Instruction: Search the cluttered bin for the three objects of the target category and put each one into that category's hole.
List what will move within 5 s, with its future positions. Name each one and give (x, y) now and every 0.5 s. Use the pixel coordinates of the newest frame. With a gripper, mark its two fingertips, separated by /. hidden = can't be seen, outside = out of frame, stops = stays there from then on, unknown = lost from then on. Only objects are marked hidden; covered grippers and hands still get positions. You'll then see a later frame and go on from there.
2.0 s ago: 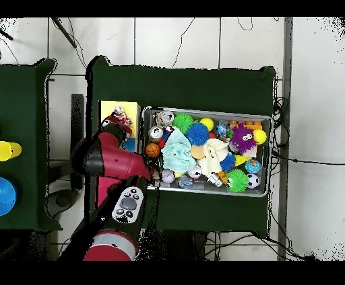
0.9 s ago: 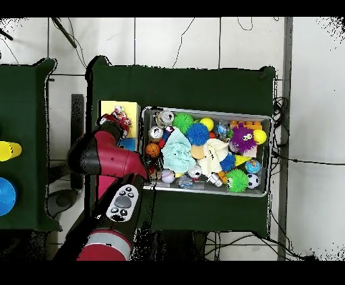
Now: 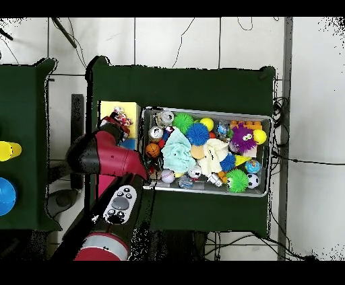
gripper: (124, 117)/(125, 118) (124, 121)/(124, 121) (124, 122)/(124, 122) (123, 123)/(123, 123) (122, 124)/(122, 124) (123, 124)/(123, 124) (123, 124)/(123, 124) (116, 119)/(125, 124) (120, 122)/(129, 128) (120, 124)/(130, 129) (120, 131)/(130, 137)

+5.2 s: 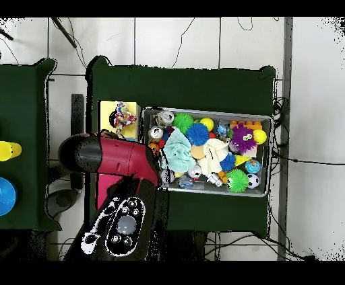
gripper: (119, 136)/(129, 142) (118, 140)/(127, 146) (118, 140)/(128, 146) (126, 144)/(126, 144) (130, 140)/(130, 140) (134, 121)/(134, 121) (128, 112)/(128, 112) (127, 100)/(127, 100) (132, 107)/(132, 107) (136, 114)/(136, 114) (134, 118)/(134, 118)

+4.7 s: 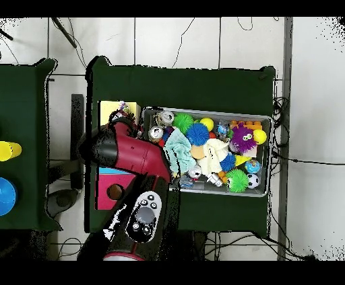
multicolored patterned cloth: (124, 116) (122, 116) (119, 117) (116, 118) (114, 119) (114, 119) (116, 119) (116, 118) (115, 117) stops
gripper: (136, 116)/(136, 116) (133, 118)/(133, 118) (131, 118)/(131, 118) (126, 119)/(126, 119) (122, 122)/(122, 122) (124, 122)/(124, 122) (128, 119)/(128, 119) (130, 116)/(130, 116) (123, 112)/(130, 116) (125, 113)/(129, 115) (130, 114)/(130, 114)

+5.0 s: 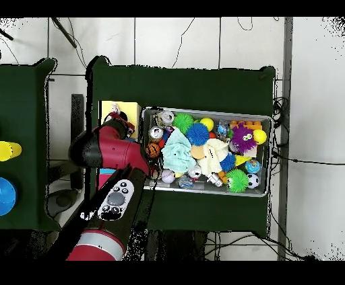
gripper: (130, 114)/(130, 114) (130, 114)/(130, 114) (127, 121)/(127, 121) (130, 120)/(130, 120) (134, 119)/(134, 119) (131, 117)/(139, 122) (129, 117)/(140, 124) (122, 111)/(133, 119) (113, 105)/(123, 115) (112, 101)/(122, 111) (113, 106)/(122, 115)

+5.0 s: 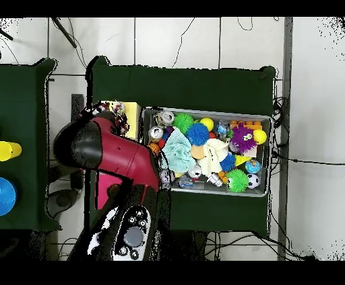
gripper: (113, 106)/(122, 115) (113, 113)/(122, 121) (115, 116)/(124, 124) (116, 116)/(125, 124) (121, 120)/(121, 120) (121, 120)/(121, 120) (129, 113)/(129, 113) (138, 110)/(138, 110) (137, 110)/(138, 111) (131, 112)/(140, 119) (133, 122)/(142, 129)

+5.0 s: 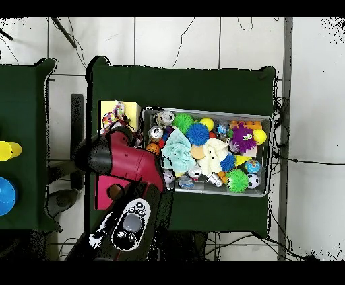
gripper: (133, 122)/(142, 129) (139, 119)/(148, 126) (141, 111)/(150, 119) (132, 104)/(140, 114) (138, 106)/(145, 117) (140, 101)/(147, 112) (139, 103)/(145, 114) (134, 102)/(140, 114) (128, 102)/(133, 113) (125, 97)/(130, 108) (129, 99)/(130, 99)

